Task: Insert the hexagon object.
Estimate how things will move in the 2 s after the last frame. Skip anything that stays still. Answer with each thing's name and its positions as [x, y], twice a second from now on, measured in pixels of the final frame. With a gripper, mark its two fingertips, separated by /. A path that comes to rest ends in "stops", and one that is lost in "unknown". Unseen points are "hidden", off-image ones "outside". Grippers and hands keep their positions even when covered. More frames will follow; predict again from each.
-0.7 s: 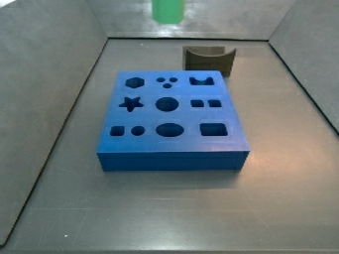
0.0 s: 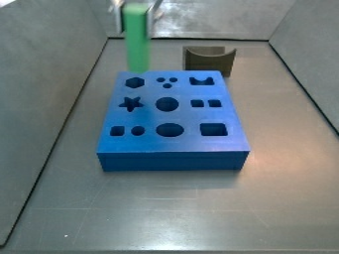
green hexagonal peg: [137, 38] [128, 56] [128, 59] [135, 70] [137, 82]
blue block with shaped holes: [172, 120] [172, 120] [172, 121] [175, 122] [179, 126]
robot gripper: [120, 33]/[150, 36] [114, 50]/[137, 55] [114, 53]/[136, 59] [123, 65]/[144, 73] [126, 77]/[146, 86]

